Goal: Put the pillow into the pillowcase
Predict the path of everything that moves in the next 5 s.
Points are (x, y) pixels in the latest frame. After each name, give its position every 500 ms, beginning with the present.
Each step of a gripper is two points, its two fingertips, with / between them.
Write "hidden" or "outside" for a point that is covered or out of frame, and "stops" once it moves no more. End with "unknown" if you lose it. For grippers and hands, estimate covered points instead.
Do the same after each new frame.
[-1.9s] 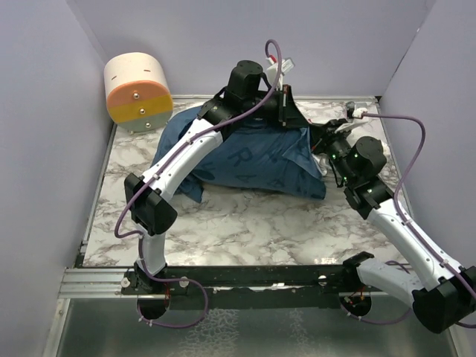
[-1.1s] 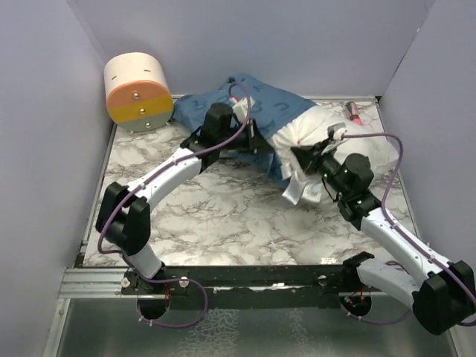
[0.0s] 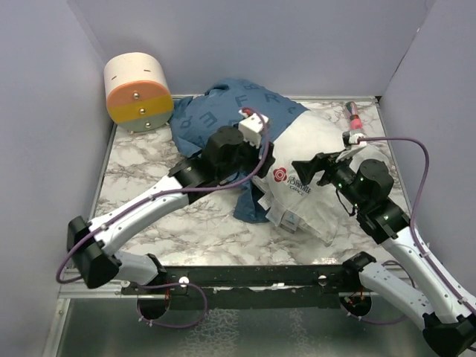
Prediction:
white pillow: (281, 160) (281, 160) (280, 159) (279, 160) (276, 163) (272, 167) (279, 173) (277, 173) (283, 170) (283, 164) (283, 162)
blue lettered pillowcase: (232, 134) (231, 134) (228, 134) (225, 134) (226, 134) (227, 134) (229, 134) (228, 134) (214, 156) (207, 167) (207, 164)
robot's left gripper: (256, 147)/(273, 158) (265, 131)/(282, 143) (267, 133)/(270, 136) (276, 137)/(276, 137) (283, 151)/(283, 151) (276, 168)/(276, 168) (275, 179)/(275, 179) (271, 181)/(271, 181) (281, 164)/(281, 164) (261, 163)/(273, 169) (220, 209)/(235, 209)
robot's right gripper: (295, 160)/(317, 154) (311, 156)/(332, 156) (311, 158)/(319, 158) (305, 158)/(305, 157) (286, 161)/(286, 161) (278, 171)/(279, 170) (290, 154)/(304, 145) (299, 155)/(309, 153) (283, 138)/(284, 138) (292, 149)/(308, 138) (297, 171)/(315, 165)

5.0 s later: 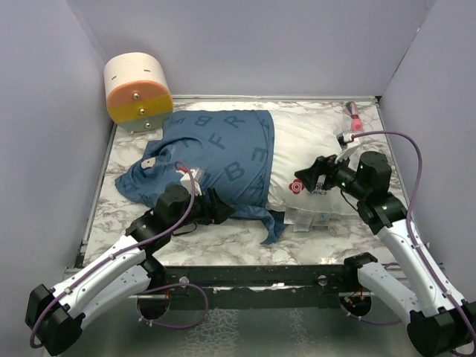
white pillow: (283, 162) (283, 162) (283, 164) (278, 171) (278, 170) (277, 166) (277, 162) (264, 156) (259, 158) stops
blue lettered pillowcase: (207, 164) (208, 161) (217, 145) (216, 145) (217, 141) (216, 139) (216, 138) (205, 138) (199, 138) stops
robot's left gripper: (220, 209)/(235, 209) (218, 192)/(237, 185) (260, 134)/(270, 134) (259, 135)/(275, 141) (218, 221)/(233, 222) (233, 213)/(241, 213) (238, 204)/(239, 204) (244, 211)/(244, 211) (229, 228)/(236, 229) (209, 213)/(215, 216) (210, 214)/(218, 216)
robot's right gripper: (297, 171)/(315, 165) (308, 159)/(328, 159) (313, 170)/(314, 170) (298, 179)/(306, 168) (251, 198)/(264, 180) (248, 200)/(267, 180) (261, 180)/(262, 179) (226, 169)/(227, 168) (219, 191)/(229, 180) (245, 185)/(256, 160) (243, 196)/(254, 173)

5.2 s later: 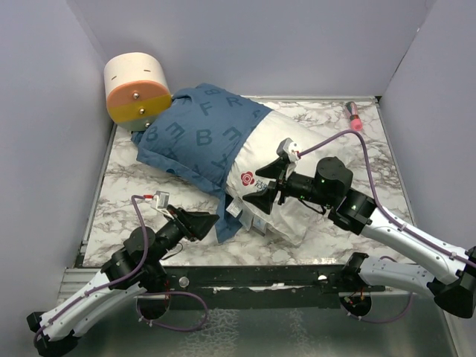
white pillow: (259, 158) (259, 158) (259, 158) (256, 158) (251, 158) (250, 156) (256, 163) (264, 171) (279, 166) (294, 163) (286, 172)
blue lettered pillowcase: (199, 140) (199, 140) (199, 140) (199, 140) (198, 141) (195, 139) (199, 142) (205, 146) (208, 157) (220, 152) (208, 154)
robot's left gripper: (210, 213)/(218, 216) (220, 201)/(235, 206) (230, 157)/(250, 167) (227, 142)/(245, 149) (241, 137)/(241, 137) (265, 145)/(265, 146) (259, 174)/(259, 174) (260, 179)/(260, 180) (273, 157)/(274, 157) (299, 149)/(300, 150) (251, 178)/(264, 190)
robot's right gripper: (243, 196)/(254, 173) (243, 196)/(255, 173) (268, 169)/(290, 154) (279, 162)/(302, 154) (284, 158)/(285, 158) (265, 155)/(266, 155) (272, 168)/(287, 155) (288, 150)/(306, 146) (281, 139)/(282, 138) (302, 115)/(303, 115) (283, 172)/(284, 171)

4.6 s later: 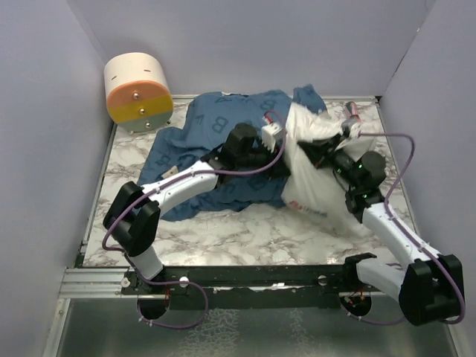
white pillow: (297, 162) (283, 175) (271, 184) (271, 184) (260, 171) (254, 171) (254, 172) (260, 162) (264, 156) stops
blue lettered pillowcase: (223, 150) (205, 156) (189, 160) (188, 160) (182, 146) (183, 141) (189, 140) (194, 136) (196, 134) stops
robot's left gripper: (287, 168)/(290, 171) (242, 167)/(257, 179) (242, 150)/(260, 158) (250, 143)/(250, 143) (288, 126)/(288, 126) (287, 96)/(288, 97) (216, 188)/(232, 195) (210, 208)/(227, 209) (228, 213)/(242, 212) (242, 204)/(252, 203) (256, 206)/(263, 207)
robot's right gripper: (298, 142)/(299, 141) (279, 174)/(279, 173) (268, 181)/(269, 181) (269, 181)/(269, 180) (257, 145)/(258, 144) (268, 125)/(270, 124) (269, 170)/(284, 150) (278, 191)/(292, 171) (284, 204)/(296, 184) (283, 205)/(296, 185) (284, 200)/(299, 182)

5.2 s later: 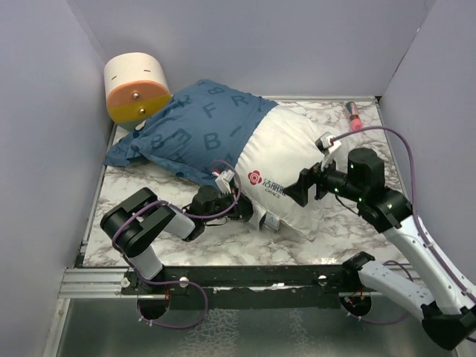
white pillow: (266, 155) (260, 154) (247, 148) (243, 156) (248, 168) (254, 177) (257, 182) (257, 184) (258, 185) (292, 149) (282, 160)
blue lettered pillowcase: (196, 132) (191, 134) (180, 138) (176, 158) (176, 182) (173, 201) (175, 209) (180, 211) (185, 207) (209, 169) (216, 144)
robot's left gripper: (259, 209)/(259, 209) (259, 214)/(259, 214) (256, 205)/(256, 205) (275, 216)/(275, 216) (307, 229)/(307, 229) (287, 225)/(294, 233) (241, 165)/(258, 171) (220, 151)/(234, 154) (234, 149)/(234, 149) (277, 115)/(277, 115) (281, 157)/(281, 157)
robot's right gripper: (284, 189)/(302, 174) (268, 180)/(272, 178) (237, 140)/(238, 140) (247, 165)/(248, 164) (253, 170)/(254, 170) (260, 173)/(273, 163) (287, 138)/(304, 137) (278, 154)/(290, 157) (276, 156)/(282, 157) (306, 118)/(306, 118) (301, 167)/(302, 167)

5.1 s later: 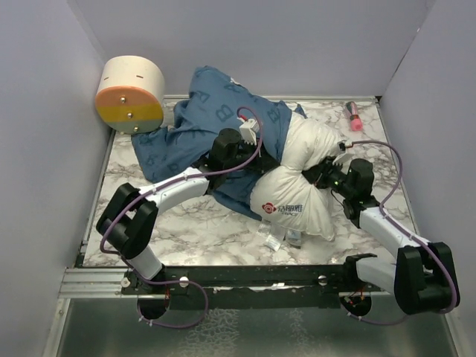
white pillow: (277, 165) (283, 170) (283, 170) (284, 173) (283, 174) (291, 168) (312, 153) (300, 163) stops
blue lettered pillowcase: (216, 140) (214, 145) (211, 147) (211, 147) (210, 147) (219, 140) (244, 123) (239, 132) stops
robot's left gripper: (280, 165)/(280, 165) (281, 174)/(281, 174) (278, 178)/(278, 178) (277, 181)/(277, 181) (272, 187)/(272, 187) (286, 164)/(286, 164) (298, 159)/(298, 159) (257, 182)/(268, 192) (268, 119)/(287, 132) (294, 117)/(307, 136) (307, 127)/(307, 128)
robot's right gripper: (299, 171)/(300, 171) (303, 159)/(320, 150) (302, 150)/(320, 142) (304, 171)/(321, 155) (289, 144)/(310, 137) (294, 133)/(295, 133) (312, 134)/(313, 133) (294, 174)/(295, 173) stops

